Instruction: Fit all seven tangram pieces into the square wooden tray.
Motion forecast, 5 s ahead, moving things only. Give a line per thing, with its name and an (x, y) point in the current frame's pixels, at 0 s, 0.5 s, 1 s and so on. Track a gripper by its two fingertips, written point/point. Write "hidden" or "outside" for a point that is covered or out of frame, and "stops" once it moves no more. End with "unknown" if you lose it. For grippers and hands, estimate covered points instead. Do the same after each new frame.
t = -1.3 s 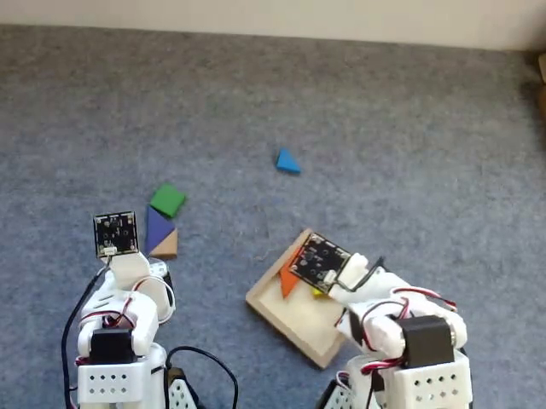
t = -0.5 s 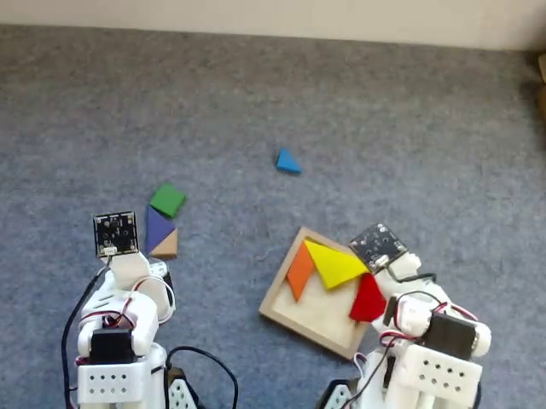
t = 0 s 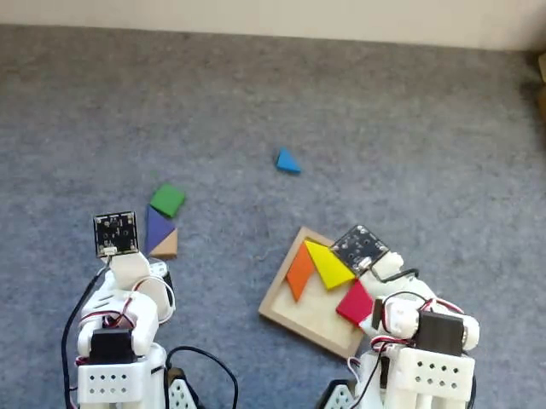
square wooden tray: (326, 291) (326, 291) (326, 291) (326, 291) (320, 293) (314, 294) (309, 295) stops
orange parallelogram: (300, 271) (300, 271) (300, 271) (300, 271) (291, 277) (283, 283) (280, 301) (281, 307) stops
large yellow triangle: (334, 265) (334, 265) (334, 265) (334, 265) (325, 265) (315, 265) (308, 266) stops
large red triangle: (363, 308) (363, 308) (363, 308) (363, 308) (357, 303) (352, 299) (345, 295) (343, 295) (335, 304) (330, 308) (326, 311)
right gripper: (375, 311)/(386, 300) (379, 299)/(389, 291) (383, 287)/(393, 282) (387, 274)/(397, 273) (376, 271)/(385, 270) (365, 268)/(373, 267) (342, 249)/(351, 249) (359, 249)/(367, 248) (355, 282)/(363, 280) (340, 272)/(349, 270) (325, 250)/(334, 248)

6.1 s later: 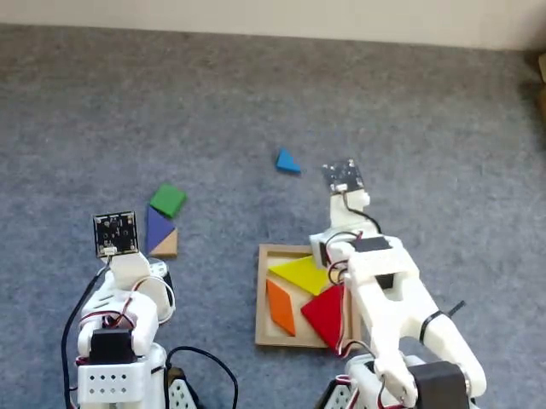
large yellow triangle: (308, 272) (304, 283) (304, 284) (305, 285) (305, 285) (306, 278) (307, 270) stops
large red triangle: (327, 315) (325, 320) (323, 324) (322, 325) (322, 325) (327, 314) (333, 300) (336, 295) stops
right gripper: (333, 263)/(341, 261) (339, 279)/(347, 277) (341, 280)/(349, 278) (325, 301)/(333, 299) (315, 316)/(324, 314) (320, 306)/(328, 303) (327, 291)/(336, 288) (332, 286)/(341, 283) (346, 283)/(355, 281) (356, 284)/(365, 282) (344, 262)/(353, 260)

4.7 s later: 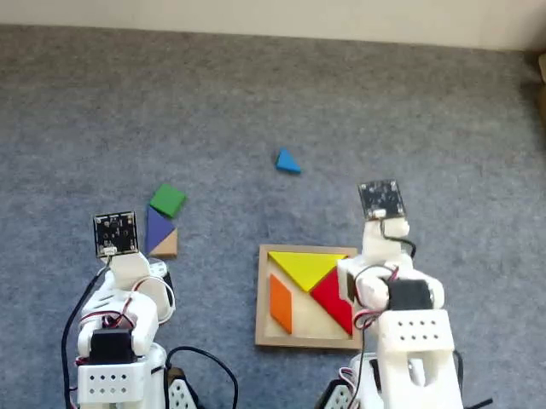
right gripper: (357, 286)/(366, 285) (336, 247)/(345, 244) (314, 207)/(324, 204) (288, 183)/(303, 178) (280, 186)/(303, 178) (282, 195)/(307, 187) (275, 179)/(300, 173) (273, 172)/(299, 167) (275, 170)/(297, 165) (282, 176)/(296, 171) (287, 182)/(299, 177)

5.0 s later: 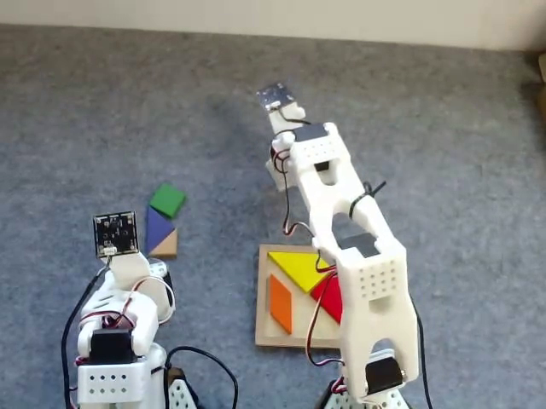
small blue triangle: hidden (307, 198) (317, 201) hidden hidden (305, 301) hidden (305, 293) (305, 293) (305, 293) hidden
right gripper: (287, 182)/(299, 177) (296, 200)/(309, 194) (313, 236)/(326, 228) (325, 290)/(331, 279) (319, 311)/(317, 297) (312, 308)/(307, 295) (313, 305)/(316, 287) (319, 297)/(330, 284) (314, 277)/(324, 272) (300, 287)/(308, 282) (294, 304)/(302, 299)

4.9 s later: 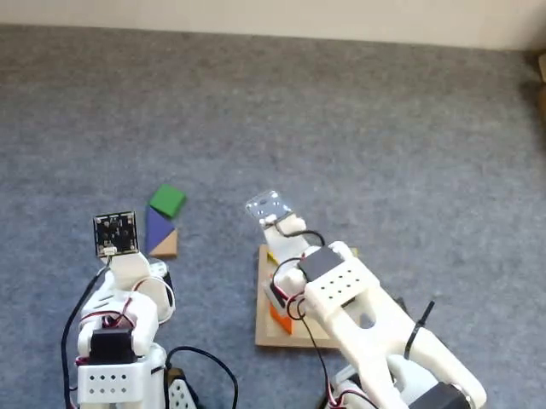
orange parallelogram: (281, 303) (280, 304) (279, 305) (279, 306) (279, 306) (275, 305) (276, 297) (277, 289) (277, 283) stops
small blue triangle: hidden hidden (313, 328) (313, 328) (312, 328) hidden (294, 302) hidden (297, 302) (297, 302) hidden
right gripper: (293, 302)/(301, 297) (297, 309)/(304, 303) (300, 315)/(308, 309) (303, 322)/(311, 317) (307, 330)/(315, 325) (290, 315)/(297, 309) (284, 301)/(291, 295) (286, 314)/(292, 309) (289, 289)/(295, 284) (296, 303)/(303, 298) (295, 319)/(302, 313)

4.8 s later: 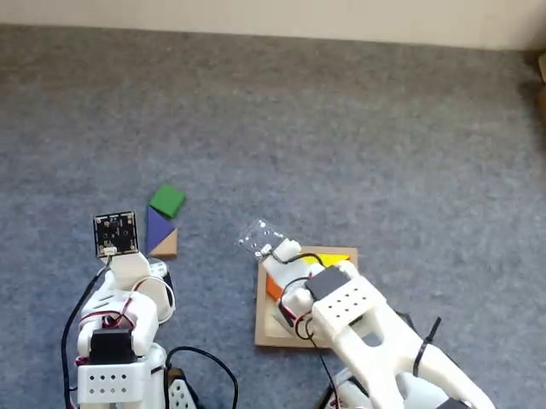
square wooden tray: (308, 296) (308, 296) (308, 296) (308, 296) (308, 296) (296, 289) (285, 279) (280, 271) stops
orange parallelogram: (277, 281) (277, 281) (277, 281) (277, 281) (277, 281) (265, 275) (253, 267) (247, 261) stops
large yellow triangle: (311, 267) (311, 267) (311, 267) (311, 267) (311, 267) (297, 260) (284, 250) (276, 242) stops
large red triangle: hidden (337, 295) (337, 295) (337, 295) (337, 295) (323, 290) (311, 279) (305, 269) stops
small blue triangle: hidden hidden hidden hidden (294, 291) (283, 286) (272, 277) (265, 269) stops
right gripper: (298, 325)/(305, 320) (292, 308)/(299, 302) (313, 314)/(320, 309) (334, 319)/(342, 315) (355, 324)/(363, 321) (333, 314)/(341, 310) (316, 290)/(324, 286) (306, 280)/(315, 276) (301, 297)/(310, 292) (314, 277)/(323, 274) (327, 290)/(336, 287)

